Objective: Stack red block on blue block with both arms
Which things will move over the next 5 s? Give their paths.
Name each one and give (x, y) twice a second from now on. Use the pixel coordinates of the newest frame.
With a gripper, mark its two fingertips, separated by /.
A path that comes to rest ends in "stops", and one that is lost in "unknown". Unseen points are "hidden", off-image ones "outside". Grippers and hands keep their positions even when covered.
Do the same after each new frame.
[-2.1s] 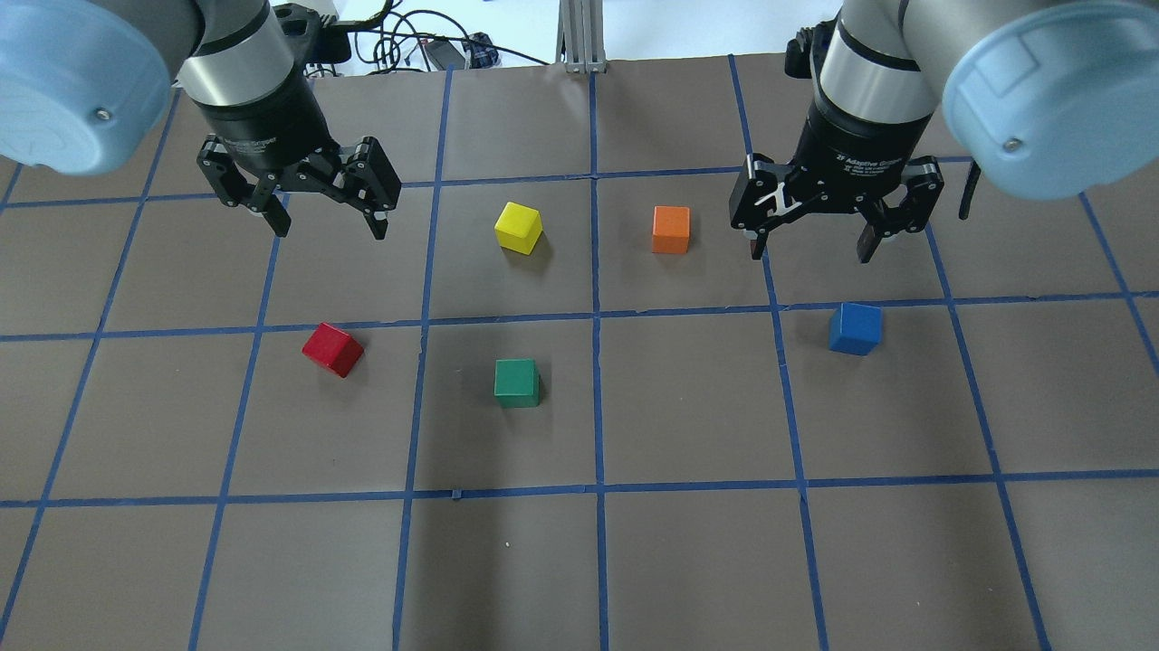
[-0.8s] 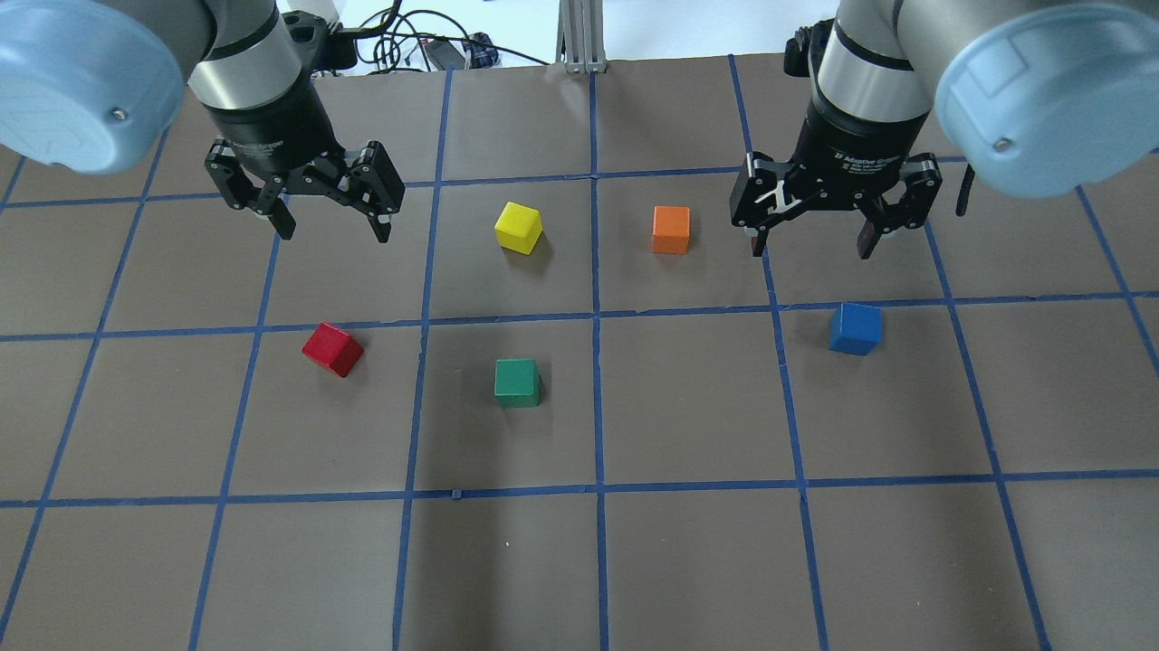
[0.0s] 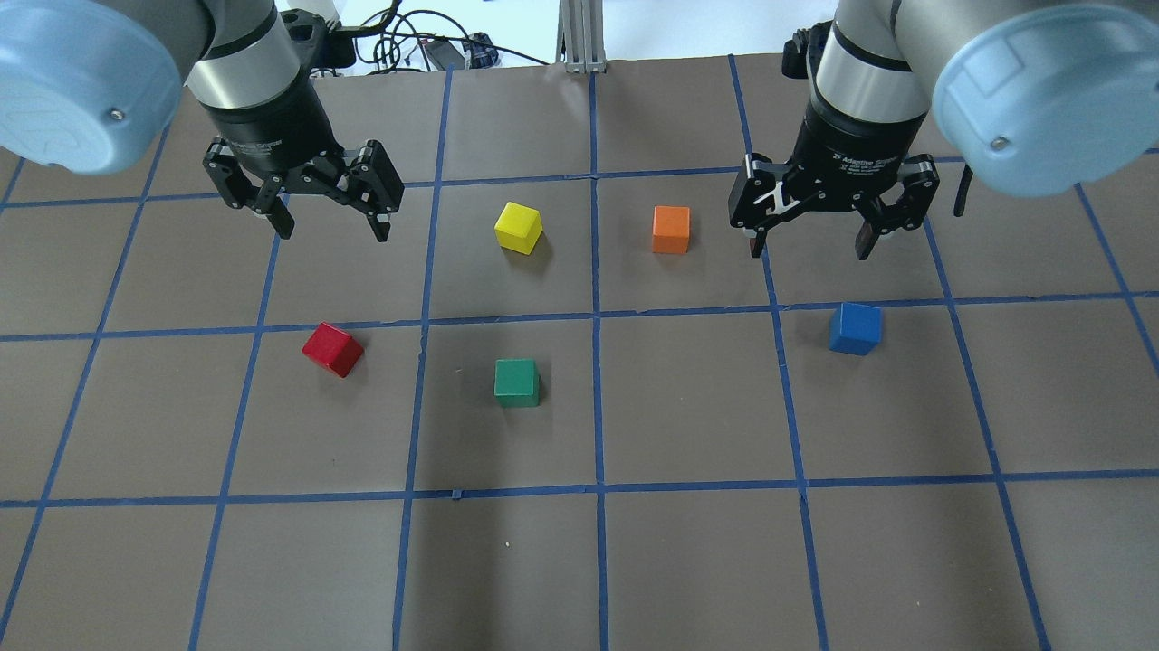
red block: (331, 349) (331, 349) (331, 349) (331, 349) (331, 349) (331, 349) (331, 349) (331, 349) (325, 346) (319, 338) (319, 305)
robot's left gripper: (294, 233)/(382, 235) (295, 234)/(382, 236) (289, 232)/(373, 241) (265, 243)/(338, 261) (279, 281)/(340, 304) (294, 309)/(343, 339) (300, 319)/(345, 348) (296, 324)/(341, 351) (305, 337)/(347, 361) (299, 338)/(327, 354) (293, 307)/(323, 322)
robot's right gripper: (759, 251)/(855, 253) (758, 255)/(853, 258) (755, 266)/(849, 269) (752, 270)/(844, 272) (750, 276)/(840, 277) (751, 278)/(841, 279) (750, 282)/(839, 282) (749, 290)/(837, 291) stops

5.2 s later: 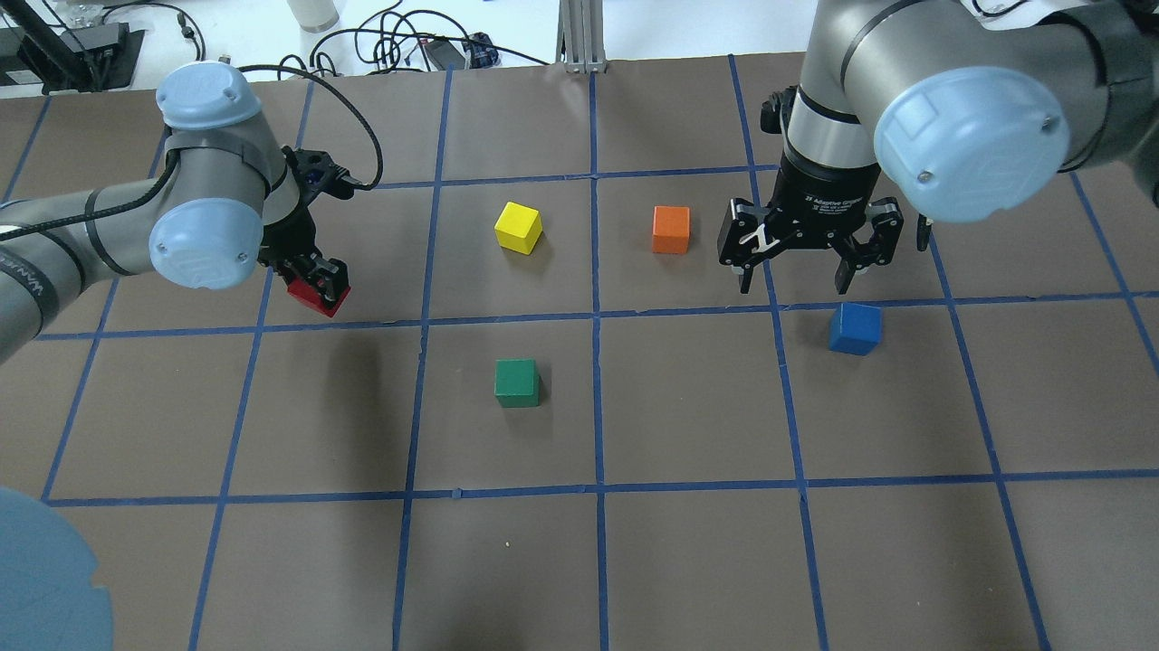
red block: (319, 289) (384, 260) (472, 266) (548, 297) (578, 315) (598, 333) stops
robot's left gripper: (301, 287)/(332, 302) (355, 258)/(392, 267) (457, 267)/(496, 267) (530, 303)/(570, 301) (568, 325)/(606, 324) (578, 336)/(616, 335) (567, 326)/(632, 324) (518, 270)/(587, 265) (407, 228)/(483, 230) (322, 212)/(402, 218) (297, 221)/(382, 226)
robot's right gripper: (749, 287)/(836, 288) (751, 283)/(839, 284) (757, 274)/(845, 275) (774, 264)/(861, 266) (777, 264)/(864, 266) (777, 264)/(864, 266) (778, 260)/(865, 262) (776, 254)/(864, 258) (771, 254)/(858, 259) (762, 252)/(847, 260) (724, 255)/(805, 263)

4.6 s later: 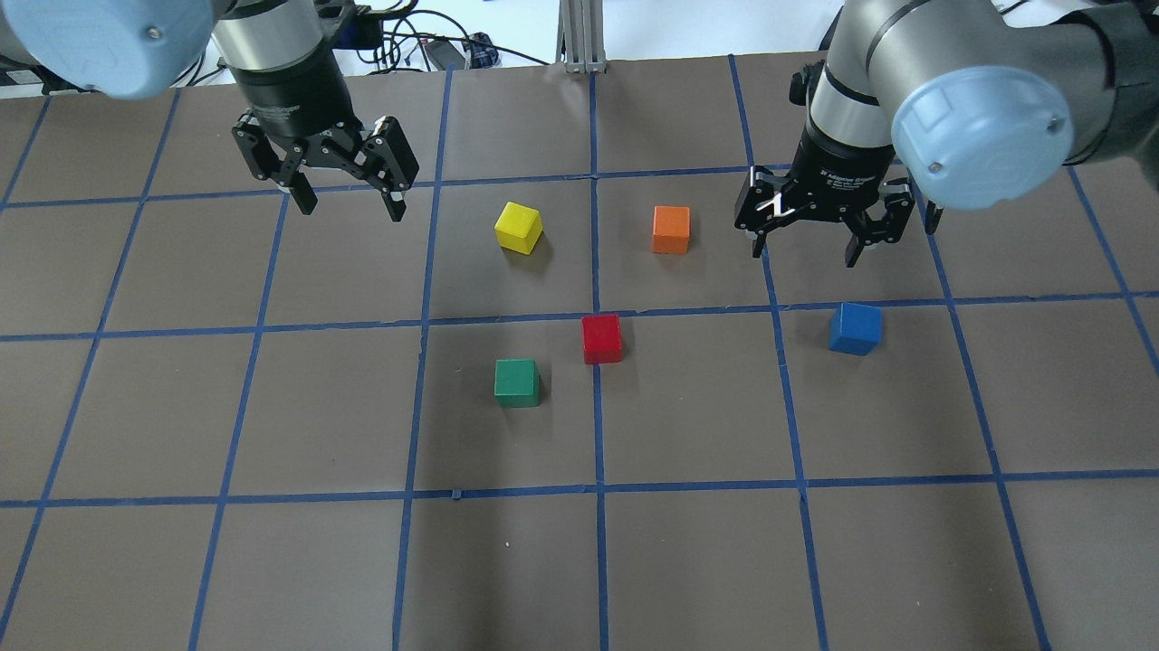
red block: (601, 338) (601, 338) (601, 338) (601, 338) (601, 338) (601, 338) (601, 338) (601, 337) (603, 324) (663, 286) (731, 264)
robot's left gripper: (317, 211)/(398, 216) (296, 224)/(382, 230) (281, 243)/(367, 248) stops
robot's right gripper: (761, 252)/(845, 260) (718, 256)/(799, 263) (649, 265)/(724, 271) (602, 286)/(672, 288) (580, 305)/(647, 306) (572, 322)/(638, 322) (571, 330)/(635, 330) (582, 336)/(623, 336) (586, 324)/(623, 324) (635, 280)/(674, 281) (717, 257)/(759, 259)

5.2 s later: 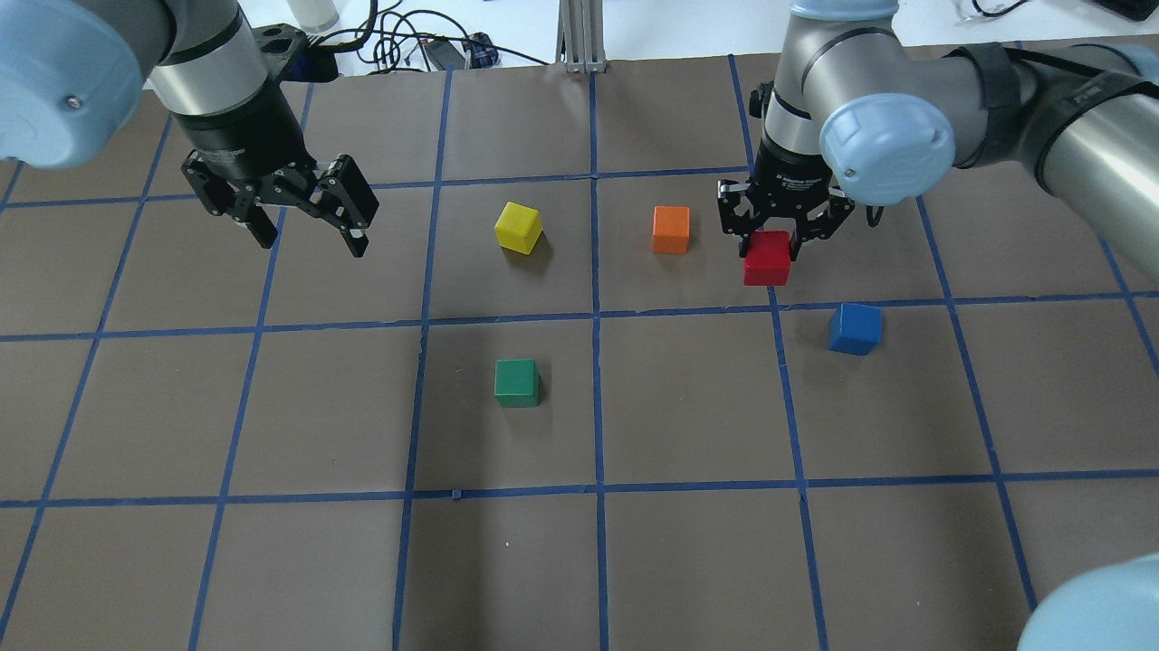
red block: (766, 259) (810, 259) (843, 267) (858, 283) (861, 296) stops
robot's right gripper: (748, 252)/(791, 255) (789, 252)/(832, 257) (823, 257)/(866, 266) (843, 274)/(885, 284) (842, 284)/(883, 295) (845, 288)/(886, 298) (845, 291)/(887, 301) (845, 291)/(887, 301) (845, 291)/(887, 301) (840, 287)/(895, 300) (833, 248)/(908, 264)

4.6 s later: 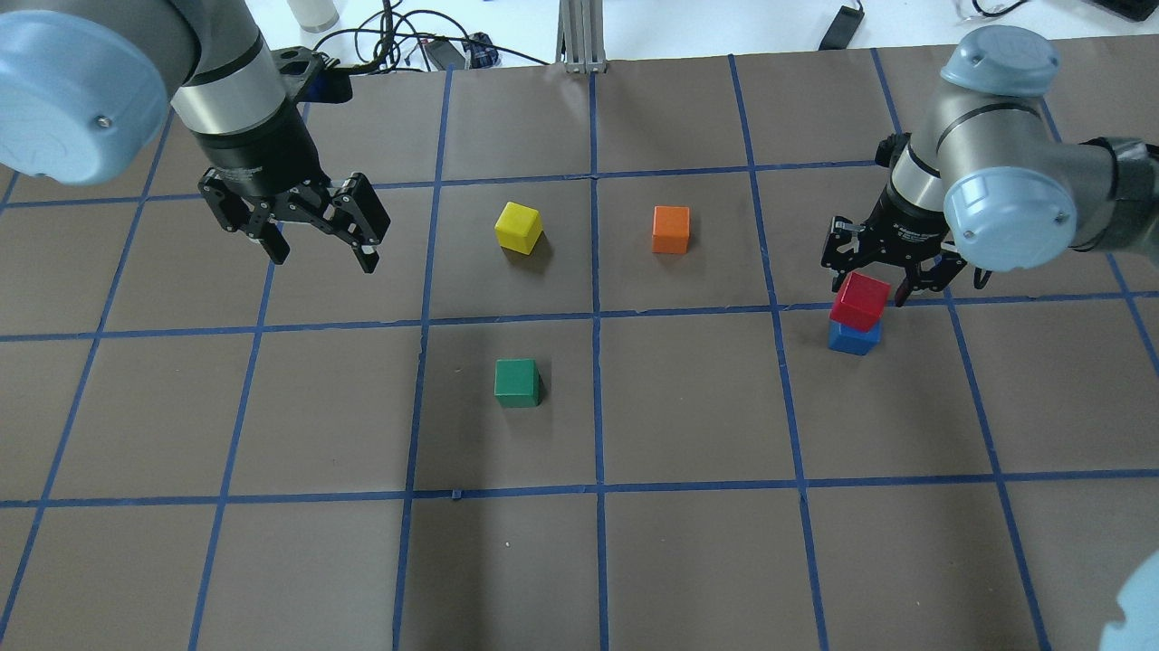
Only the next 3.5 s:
robot's left gripper: (288, 259)/(370, 267) (289, 245)/(373, 250) (298, 234)/(384, 225) (337, 243)/(423, 235) (338, 244)/(425, 246) (306, 239)/(395, 242) (300, 232)/(390, 235) (295, 227)/(387, 229)
robot's right gripper: (840, 286)/(895, 299) (832, 243)/(907, 259) (786, 194)/(872, 201) (744, 203)/(834, 204) (743, 210)/(835, 212) (742, 208)/(835, 209) (739, 223)/(831, 225) (740, 225)/(832, 227)

